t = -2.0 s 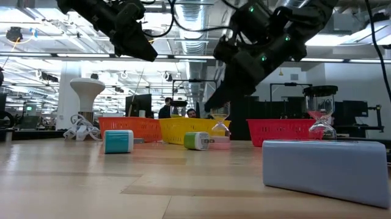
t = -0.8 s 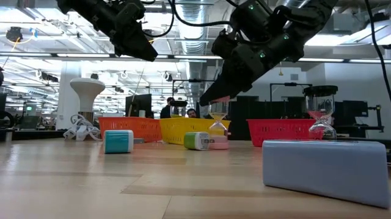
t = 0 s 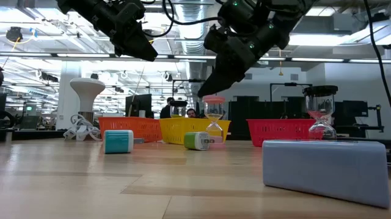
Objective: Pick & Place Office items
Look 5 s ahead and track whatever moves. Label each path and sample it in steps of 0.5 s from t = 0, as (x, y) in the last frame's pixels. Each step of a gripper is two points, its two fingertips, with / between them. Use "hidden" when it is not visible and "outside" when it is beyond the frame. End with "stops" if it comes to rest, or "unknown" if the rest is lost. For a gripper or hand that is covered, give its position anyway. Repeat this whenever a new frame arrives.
robot's right gripper: (199, 93)/(198, 96) (205, 96)/(202, 100) (208, 98)/(205, 104) (206, 108)/(203, 112) (206, 108)/(204, 112) (206, 108)/(204, 112) (206, 108)/(204, 111) (206, 108)/(204, 111) stops

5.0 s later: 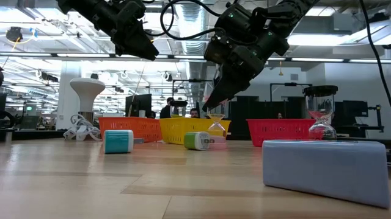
pink-capped hourglass: (216, 122) (216, 122) (216, 122) (216, 122) (217, 122) (217, 122) (218, 122) (218, 122) (217, 121) (216, 121) (217, 112)
robot's left gripper: (155, 59)/(158, 55) (156, 57)/(159, 53) (158, 55)/(160, 51) (158, 55)/(161, 51) (159, 54)/(162, 49) (160, 52)/(163, 48) (161, 51)/(164, 46) (161, 50)/(164, 46) (162, 49)/(165, 44) stops
robot's right gripper: (207, 105)/(204, 110) (206, 104)/(203, 110) (206, 105)/(203, 110) (206, 106)/(205, 111) (206, 106)/(205, 111) (206, 106)/(205, 111) (207, 106)/(205, 111) (207, 106)/(205, 111) (205, 105)/(204, 110) (205, 104)/(204, 109) (206, 94)/(205, 99)

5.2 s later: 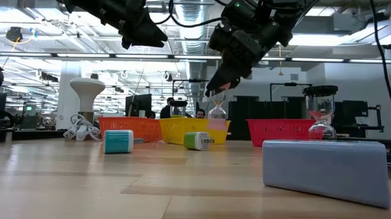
pink-capped hourglass: (218, 106) (212, 103) (207, 100) (204, 110) (199, 120) stops
robot's left gripper: (164, 46)/(167, 41) (164, 45)/(167, 40) (165, 43)/(168, 38) (166, 41)/(169, 36) (167, 39)/(170, 33) (167, 38)/(170, 32) (168, 37)/(171, 31) (169, 33)/(172, 27) stops
robot's right gripper: (208, 88)/(206, 93) (201, 76)/(201, 80) (198, 88)/(199, 91) (200, 98)/(202, 101) (188, 105)/(190, 108) (193, 88)/(194, 92) (239, 41)/(234, 52) outside/(279, 26) outside/(290, 17) (348, 58)/(309, 79) (336, 104)/(330, 115)

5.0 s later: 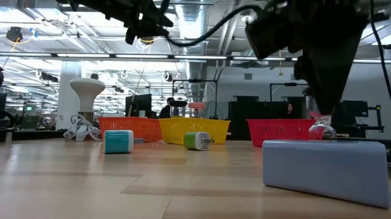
black-capped hourglass: (321, 120) (326, 120) (324, 121) (324, 121) (324, 121) (324, 121) (325, 121) (328, 121) (331, 121) stops
robot's right gripper: (336, 104)/(330, 115) (356, 133)/(354, 133) (344, 88)/(342, 94) (295, 59)/(292, 72) (280, 75)/(273, 88) (291, 129)/(291, 134) (311, 133)/(308, 136) (333, 139)/(324, 140) (331, 144)/(322, 145) (306, 151)/(301, 151) (320, 151)/(313, 149)

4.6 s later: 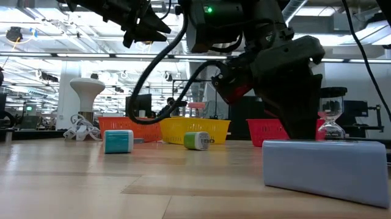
flat black device: hidden hidden hidden hidden (300, 131) (275, 105) (279, 110) hidden hidden hidden hidden
robot's left gripper: (167, 39)/(170, 33) (166, 40)/(170, 33) (166, 40)/(170, 34) (166, 40)/(170, 34) (166, 40)/(170, 34) (166, 40)/(170, 34) (166, 41)/(170, 34) (166, 41)/(170, 34) (166, 41)/(170, 34) (166, 40)/(170, 34) (168, 32)/(170, 24)
robot's right gripper: (309, 151)/(303, 151) (323, 151)/(316, 149) (339, 169)/(330, 163) (331, 165)/(323, 162) (295, 136)/(289, 136) (273, 106)/(269, 104) (278, 104)/(277, 102) (290, 126)/(290, 123) (290, 120)/(290, 117) (278, 70)/(276, 73) (249, 47)/(247, 54)

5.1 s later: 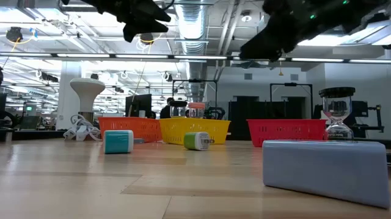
teal and white charger: (119, 142) (119, 142) (119, 142) (119, 142) (119, 142) (119, 142) (119, 142) (127, 133) (140, 117) (142, 103) (131, 101)
robot's left gripper: (168, 30)/(170, 21) (167, 20)/(168, 9) (171, 36)/(172, 25) (165, 62)/(169, 52) (165, 69)/(168, 61) (148, 94)/(150, 88) (125, 139)/(127, 137) (123, 149)/(125, 150) (133, 143)/(135, 144) (150, 84)/(154, 82) (124, 111)/(127, 112)
robot's right gripper: (240, 50)/(239, 56) (220, 78)/(218, 82) (207, 86)/(203, 90) (219, 78)/(214, 82) (216, 81)/(213, 84) (217, 82)/(213, 85) (217, 83)/(214, 86) (217, 83)/(214, 86) (218, 83)/(214, 86) (219, 84)/(215, 88) (220, 86)/(217, 89)

